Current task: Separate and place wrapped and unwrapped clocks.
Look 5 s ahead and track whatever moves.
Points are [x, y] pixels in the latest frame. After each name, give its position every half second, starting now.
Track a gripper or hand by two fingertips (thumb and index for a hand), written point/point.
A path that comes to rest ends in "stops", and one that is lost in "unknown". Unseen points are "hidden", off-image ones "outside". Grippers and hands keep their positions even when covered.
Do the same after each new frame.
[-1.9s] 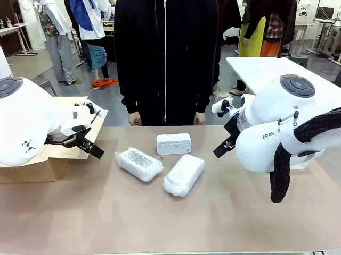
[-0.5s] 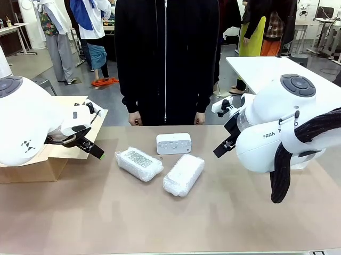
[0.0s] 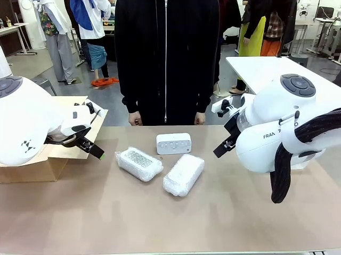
open cardboard box: [48, 139] [47, 138] [42, 135] stops
robot's left gripper: [101, 157]/[83, 145] [88, 149]/[70, 137] [71, 135]/[56, 122] [60, 124]/[48, 108] [17, 122]/[6, 105] outside outside outside outside outside outside
robot's right gripper: [234, 142]/[217, 155] [234, 140]/[217, 152] [245, 122]/[227, 135] [261, 108]/[244, 122] [267, 102]/[255, 118] [272, 95]/[266, 109] [278, 94]/[277, 108] [278, 92]/[277, 104] [273, 87]/[273, 99] stops

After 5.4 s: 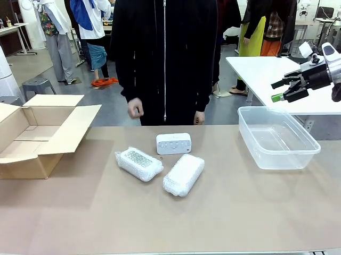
hand on the left: [142, 114]/[134, 117] [164, 111]/[164, 123] [167, 108]/[166, 118] [166, 107]/[165, 118] [165, 106]/[164, 117] [164, 105]/[163, 116] stops
hand on the right: [194, 124]/[198, 124] [196, 124]/[199, 124] [202, 121]/[205, 121] [203, 122]/[205, 123] [200, 123]/[203, 124] [196, 124]/[199, 124] [194, 124]/[198, 124] stops
robot's right gripper: [273, 86]/[273, 98] [273, 86]/[273, 98] [273, 86]/[273, 98] [273, 86]/[273, 98] [273, 86]/[273, 98] [273, 86]/[273, 98] [269, 85]/[270, 98] [258, 86]/[259, 99] [239, 92]/[241, 106] [220, 98]/[222, 113] [203, 107]/[206, 123]

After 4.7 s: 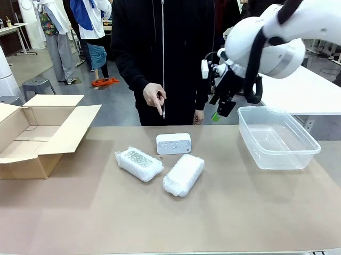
robot's right gripper: [212, 104]/[214, 119] [199, 106]/[201, 123] [192, 115]/[195, 132] [191, 119]/[195, 135] [181, 121]/[182, 137] [177, 127]/[178, 144] [182, 122]/[182, 138] [182, 122]/[182, 138] [182, 122]/[182, 138] [181, 123]/[181, 139] [173, 129]/[173, 144]

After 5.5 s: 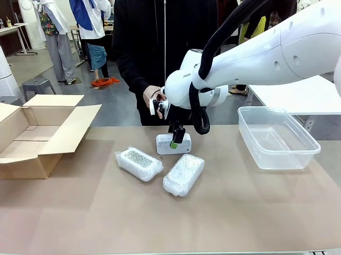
white unwrapped clock: [174, 144] [174, 144] [174, 144] [174, 144] [174, 143] [179, 138] [188, 126] [187, 123] [187, 120] stops
hand on the left: [162, 107]/[161, 118] [162, 107]/[161, 118] [161, 107]/[161, 118] [161, 107]/[161, 118] [161, 107]/[161, 118] [161, 107]/[161, 117] [153, 79]/[148, 84] [147, 96]/[143, 99] [142, 113]/[137, 114] [139, 123]/[134, 123] [139, 122]/[135, 123]
robot's right gripper: [171, 133]/[173, 147] [170, 131]/[172, 145] [169, 138]/[172, 151] [170, 141]/[172, 148] [172, 143]/[172, 146] [177, 135]/[179, 142] [185, 127]/[186, 129] [184, 117]/[185, 123] stops

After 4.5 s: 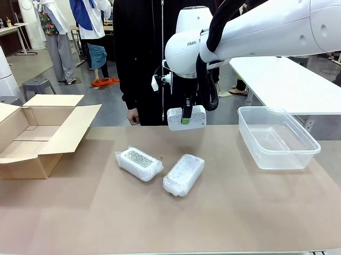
white unwrapped clock: [186, 118] [186, 118] [186, 118] [186, 118] [196, 116] [218, 115] [240, 114] [258, 115] [262, 124] [264, 127] [275, 127]
robot's right gripper: [184, 116]/[185, 123] [184, 116]/[185, 123] [184, 116]/[185, 123] [184, 116]/[185, 123] [194, 114]/[191, 121] [214, 108]/[209, 114] [240, 107]/[234, 110] [259, 114]/[252, 116] [262, 124]/[255, 125] [266, 126]/[257, 127] [276, 125]/[268, 128]

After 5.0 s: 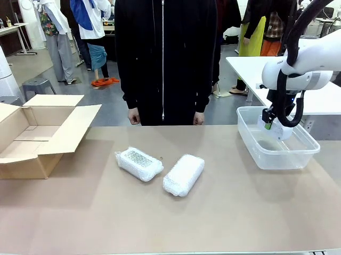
white unwrapped clock: [275, 127] [269, 128] [263, 134] stops
robot's right gripper: [276, 125]/[268, 128] [269, 127]/[260, 129] [272, 125]/[258, 129] [274, 123]/[258, 127] [278, 113]/[261, 119] [280, 108]/[263, 114] [280, 108]/[263, 114] [280, 108]/[263, 114] [280, 108]/[263, 114] [280, 108]/[263, 114] [286, 108]/[269, 114]

